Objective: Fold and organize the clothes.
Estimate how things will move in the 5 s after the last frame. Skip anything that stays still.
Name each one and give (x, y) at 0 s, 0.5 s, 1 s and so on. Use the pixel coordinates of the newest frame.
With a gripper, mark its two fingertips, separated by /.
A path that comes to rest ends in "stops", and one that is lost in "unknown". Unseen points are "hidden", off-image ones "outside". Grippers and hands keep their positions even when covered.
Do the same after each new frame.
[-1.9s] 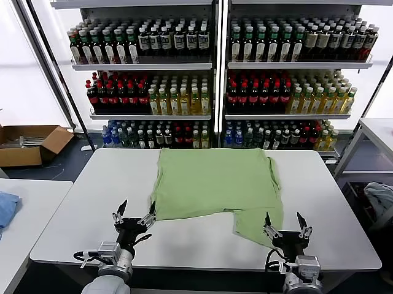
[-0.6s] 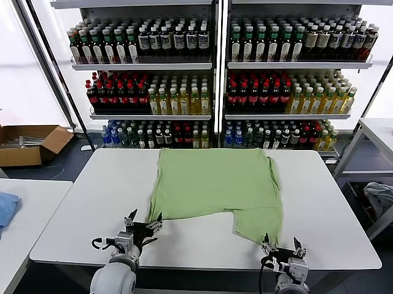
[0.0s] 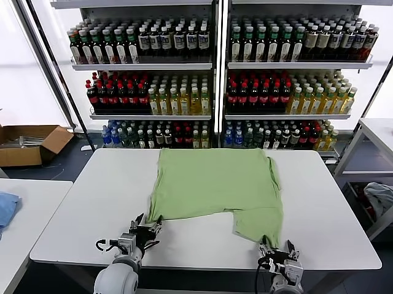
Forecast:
green polo shirt: (218, 186) (217, 186) (216, 186) (215, 180) (214, 175) stops
robot's left gripper: (147, 215)/(160, 217) (154, 219)/(155, 219) (152, 207)/(154, 207) (151, 188)/(153, 188) (159, 174)/(160, 174) (160, 168)/(161, 168) (156, 168)/(165, 167) (148, 173)/(168, 173) (145, 181)/(166, 182) (143, 181)/(164, 181) (146, 183)/(160, 183)
robot's right gripper: (280, 244)/(265, 241) (271, 240)/(269, 240) (275, 219)/(273, 219) (278, 190)/(276, 190) (274, 172)/(273, 172) (268, 166)/(267, 166) (270, 164)/(259, 162) (285, 170)/(263, 166) (292, 187)/(269, 183) (288, 188)/(266, 184) (280, 193)/(265, 190)

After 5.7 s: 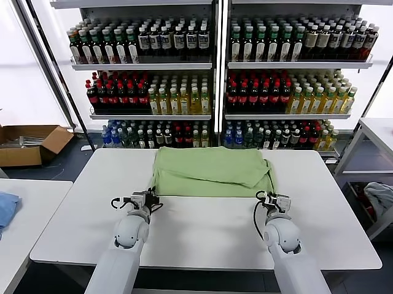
green polo shirt: (214, 172) (214, 179) (216, 198) (217, 217) stops
robot's left gripper: (154, 189)/(155, 189) (149, 197)/(151, 197) (142, 226)/(144, 226) (142, 232)/(149, 233) (129, 209)/(154, 212) (139, 185)/(163, 189) (143, 174)/(164, 177) (141, 174)/(162, 176) (142, 176)/(162, 178) (143, 179)/(163, 181) (150, 184)/(161, 184)
robot's right gripper: (274, 198)/(272, 197) (279, 206)/(277, 206) (287, 243)/(285, 243) (301, 248)/(287, 245) (310, 210)/(281, 207) (286, 174)/(263, 178) (270, 162)/(250, 165) (257, 164)/(238, 165) (255, 164)/(236, 165) (255, 167)/(237, 168) (253, 169)/(241, 170)

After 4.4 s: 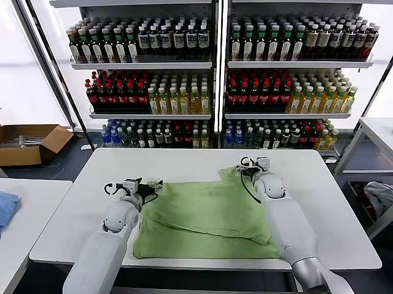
green polo shirt: (216, 218) (216, 218) (214, 217) (214, 217) (213, 215) (213, 219) (214, 226) (215, 230) stops
robot's left gripper: (143, 178)/(163, 180) (148, 183)/(161, 184) (155, 186)/(157, 186) (158, 177)/(160, 177) (156, 173)/(157, 173) (154, 184)/(155, 184) (155, 200)/(156, 201) (154, 209)/(156, 209) (147, 207)/(162, 210) (136, 206)/(160, 210) (134, 218)/(158, 218)
robot's right gripper: (256, 167)/(237, 168) (254, 169)/(240, 169) (250, 171)/(248, 171) (252, 165)/(250, 165) (260, 162)/(258, 162) (269, 180)/(267, 180) (279, 204)/(277, 204) (276, 219)/(274, 219) (282, 225)/(270, 225) (294, 210)/(267, 209) (293, 203)/(265, 202)

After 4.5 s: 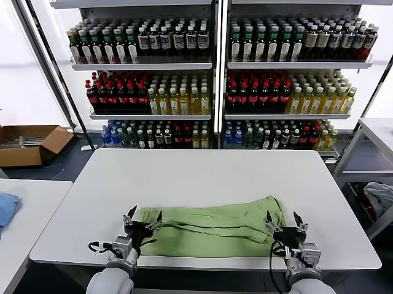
green polo shirt: (215, 230) (215, 230) (215, 230) (207, 228) (144, 219) (119, 214) (139, 217) stops
robot's left gripper: (136, 206)/(160, 210) (134, 218)/(158, 218) (142, 223)/(153, 222) (137, 216)/(139, 216) (59, 190)/(61, 190) (79, 185)/(81, 185) (134, 198)/(136, 199) (153, 203)/(154, 203) (165, 207)/(176, 208) (176, 205)/(198, 205) (139, 184)/(162, 182)
robot's right gripper: (294, 210)/(267, 209) (293, 203)/(265, 202) (293, 199)/(265, 198) (297, 195)/(269, 194) (293, 194)/(265, 193) (295, 196)/(267, 196) (294, 206)/(265, 205) (290, 214)/(261, 213) (286, 215)/(257, 215) (283, 215)/(255, 215) (279, 211)/(251, 211)

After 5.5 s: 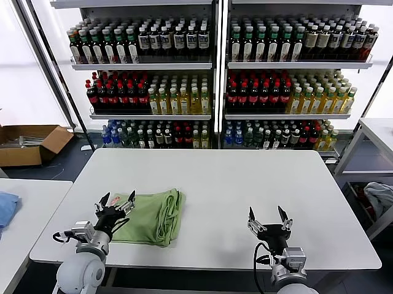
green polo shirt: (141, 219) (141, 219) (142, 219) (143, 219) (139, 217) (104, 208) (83, 198) (118, 201) (154, 208) (170, 209) (176, 211)
robot's left gripper: (110, 193)/(134, 191) (101, 201)/(124, 198) (101, 209)/(123, 205) (110, 212)/(125, 210) (116, 209)/(118, 208) (69, 192)/(71, 191) (60, 178)/(62, 178) (144, 190)/(146, 191) (185, 200)/(186, 200) (197, 189)/(208, 190) (167, 186)/(190, 186)
robot's right gripper: (278, 209)/(250, 209) (276, 210)/(249, 210) (276, 211)/(248, 211) (275, 209)/(248, 210) (275, 208)/(247, 209) (274, 206)/(247, 207) (277, 208)/(250, 209) (286, 215)/(258, 214) (286, 219)/(258, 217) (280, 219)/(253, 218) (259, 217)/(235, 214)

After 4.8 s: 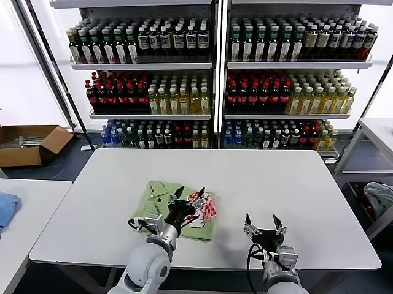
green polo shirt: (176, 211) (176, 211) (176, 211) (188, 210) (200, 209) (212, 208) (219, 207) (226, 205) (230, 205) stops
robot's left gripper: (185, 186)/(204, 187) (144, 186)/(168, 185) (130, 189)/(154, 188) (123, 193)/(147, 190) (119, 194)/(144, 191) (122, 194)/(148, 191) (132, 199)/(157, 196) (134, 205)/(159, 201) (136, 208)/(161, 204) (138, 210)/(163, 206) (136, 211)/(161, 207)
robot's right gripper: (271, 217)/(245, 215) (241, 217)/(218, 213) (225, 218)/(205, 214) (213, 217)/(203, 216) (209, 218)/(207, 218) (244, 208)/(242, 208) (269, 196)/(259, 197) (261, 206)/(237, 208) (261, 217)/(237, 218) (265, 223)/(240, 224) (265, 228)/(241, 226)

